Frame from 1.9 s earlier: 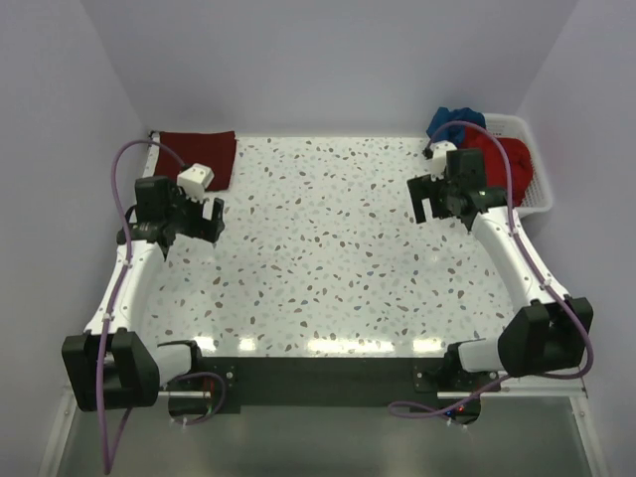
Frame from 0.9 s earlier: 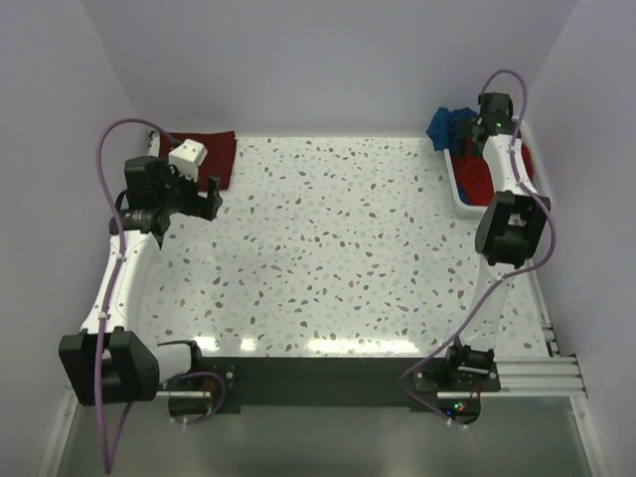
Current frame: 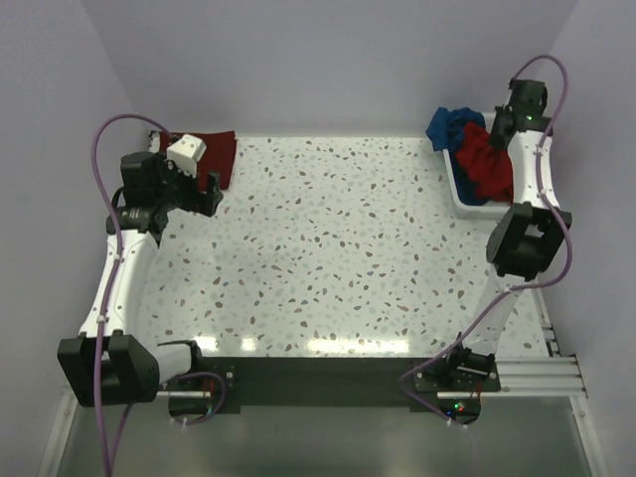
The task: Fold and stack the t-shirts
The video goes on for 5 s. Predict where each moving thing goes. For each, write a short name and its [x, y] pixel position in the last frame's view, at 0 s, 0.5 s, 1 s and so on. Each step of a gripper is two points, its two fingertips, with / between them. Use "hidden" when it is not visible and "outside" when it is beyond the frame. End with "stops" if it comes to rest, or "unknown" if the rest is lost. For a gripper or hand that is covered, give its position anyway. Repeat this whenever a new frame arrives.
red t-shirt: [490, 163] [485, 134] [395, 167] [340, 260] [331, 276] [331, 276] [331, 276] [337, 278] [333, 272] [321, 264] [316, 261]
robot's left gripper: [189, 182]/[222, 195] [187, 179]/[220, 190] [184, 167]/[219, 179] [208, 201]/[234, 224] [253, 248]/[264, 274] [301, 239]/[306, 269] [345, 252]/[345, 277] [339, 260]/[339, 260] [264, 219]/[264, 219] [218, 215]/[218, 215] [202, 204]/[216, 219]
robot's right gripper: [498, 144]/[499, 144] [499, 73]/[500, 73] [434, 47]/[435, 47] [414, 186]/[444, 187] [397, 261]/[416, 249] [396, 275]/[413, 266] [395, 272]/[410, 267] [408, 260]/[408, 260] [415, 234]/[415, 234] [387, 207]/[387, 206] [390, 212]/[403, 205]

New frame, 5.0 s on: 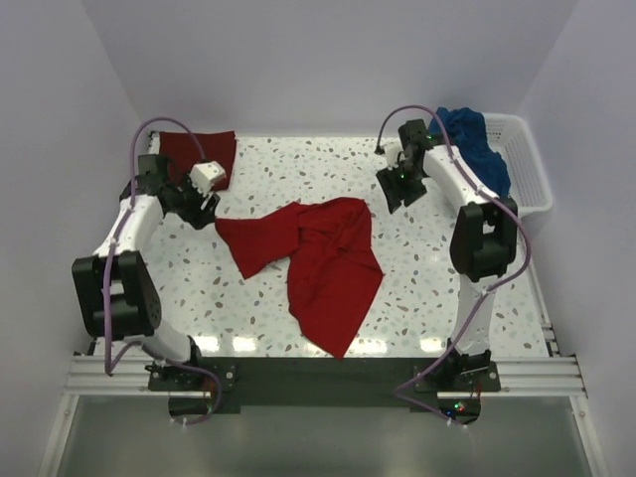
red t-shirt: [316, 261] [316, 261] [316, 261] [316, 261] [316, 261] [316, 261] [316, 255] [310, 219] [305, 183] [303, 171] [302, 133]
robot's left gripper: [202, 204]/[216, 219] [228, 238]/[239, 257] [227, 237]/[240, 258] [226, 238]/[240, 259] [235, 251]/[243, 270] [243, 264]/[249, 282] [242, 265]/[242, 265] [183, 163]/[183, 163] [127, 123]/[127, 123] [117, 87]/[117, 87] [133, 21]/[133, 21]
robot's right gripper: [390, 212]/[403, 205] [369, 239]/[378, 236] [364, 247]/[373, 245] [360, 244]/[365, 244] [363, 242]/[363, 242] [365, 242]/[365, 242] [376, 231]/[376, 231] [413, 161]/[413, 161] [487, 106]/[487, 106] [498, 85]/[499, 85] [440, 37]/[440, 37]

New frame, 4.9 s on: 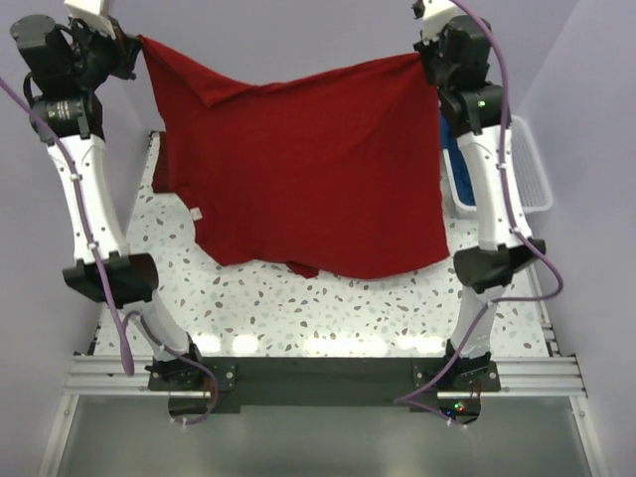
red t-shirt: [303, 169] [298, 29] [305, 152] [310, 201] [310, 205] [311, 203] [313, 198] [316, 193] [317, 197] [324, 213] [328, 219]
robot's left gripper: [138, 37]/[138, 37] outside [185, 181]/[185, 181] [214, 298]/[214, 298] [207, 286]/[207, 286] [213, 281]/[213, 281] [219, 227]/[219, 227] [217, 235]/[217, 235] [211, 229]/[211, 229] [204, 293]/[204, 293] [204, 290]/[204, 290]
robot's right gripper: [441, 51]/[441, 51] outside [411, 163]/[411, 163] [414, 263]/[414, 263] [422, 262]/[422, 262] [425, 259]/[425, 259] [421, 228]/[421, 228] [423, 237]/[423, 237] [429, 241]/[429, 241] [445, 279]/[445, 279] [447, 295]/[447, 295]

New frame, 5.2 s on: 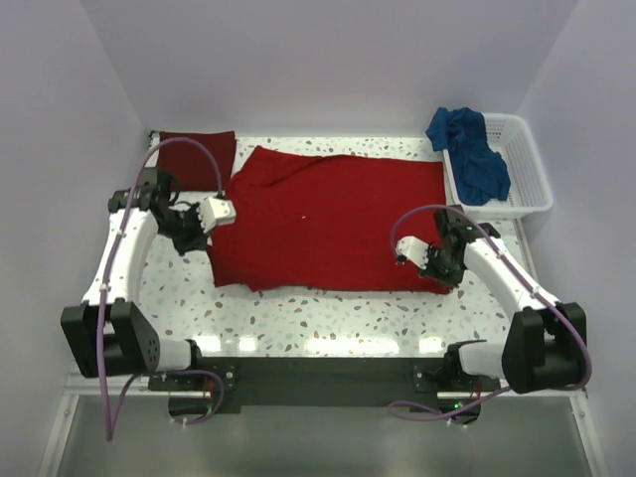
red t-shirt: [330, 222] [334, 214] [335, 210] [335, 209] [335, 209] [335, 209] [334, 216] [326, 248] stops
robot's left gripper: [208, 248]/[208, 248] [236, 185]/[236, 185] [243, 172]/[243, 172] [241, 170]/[241, 170] [234, 166]/[241, 178] [217, 218]/[230, 231] [222, 250]/[222, 251] [207, 296]/[210, 300] [213, 285]/[217, 290] [216, 251]/[224, 260] [239, 217]/[251, 228]
robot's right gripper: [444, 283]/[444, 283] [442, 252]/[442, 252] [443, 241]/[443, 241] [442, 237]/[442, 237] [441, 239]/[449, 224] [438, 249]/[444, 241] [438, 269]/[443, 263] [449, 293]/[453, 284] [436, 286]/[441, 280] [431, 289]/[436, 282] [424, 265]/[429, 259]

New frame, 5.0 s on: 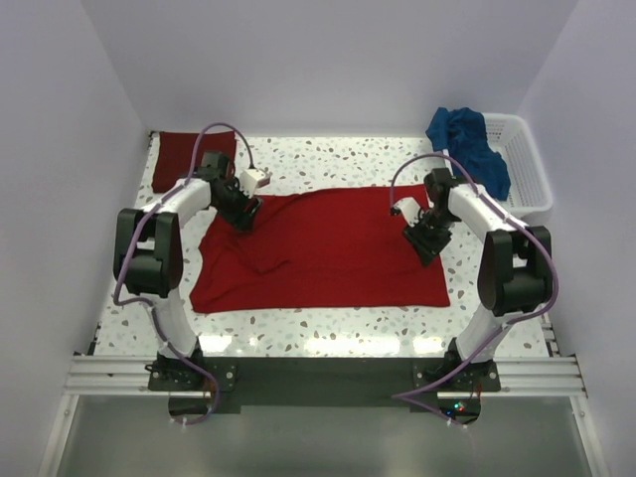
robot's left gripper: [240, 217]/[252, 228] [252, 217]/[256, 220] [264, 172]/[264, 172] [255, 145]/[264, 156] [258, 237]/[266, 252] [260, 257]/[266, 271] [264, 257]/[265, 258] [267, 225]/[275, 238] [236, 238]/[246, 251] [229, 274]/[236, 286] [233, 210]/[245, 225]
robot's right gripper: [423, 265]/[429, 259] [423, 271]/[428, 265] [423, 275]/[428, 269] [423, 276]/[428, 270] [420, 279]/[424, 274] [422, 281]/[427, 276] [422, 281]/[427, 276] [423, 281]/[427, 276] [423, 277]/[427, 272] [422, 298]/[426, 292] [419, 233]/[426, 225]

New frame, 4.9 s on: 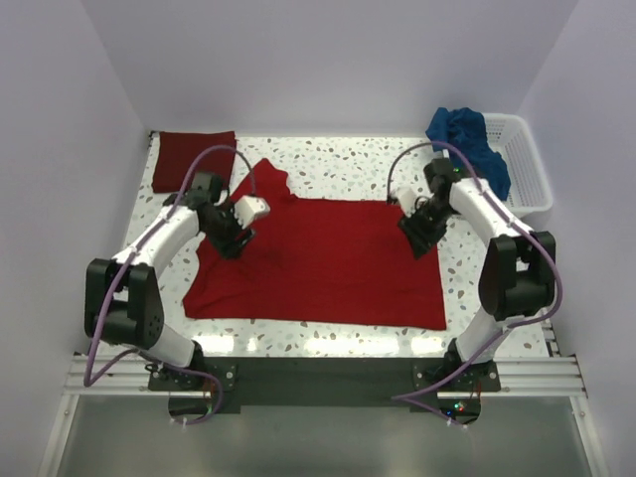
red t-shirt: [316, 257] [316, 257] [316, 257] [316, 257] [316, 257] [316, 257] [316, 257] [316, 257] [317, 256] [319, 266] [318, 274]
robot's left gripper: [230, 240]/[240, 255] [236, 195]/[250, 207] [237, 195]/[251, 206] [238, 194]/[252, 204] [235, 187]/[250, 197] [237, 182]/[249, 189] [247, 180]/[250, 181] [245, 175]/[245, 175] [236, 177]/[236, 177] [225, 201]/[225, 201] [220, 224]/[220, 224]
robot's right gripper: [415, 258]/[421, 251] [416, 217]/[423, 211] [420, 203]/[428, 198] [422, 204]/[432, 199] [425, 204]/[425, 204] [424, 204]/[424, 204] [425, 205]/[425, 205] [427, 205]/[427, 205] [434, 202]/[434, 202] [438, 217]/[438, 217] [442, 236]/[442, 236]

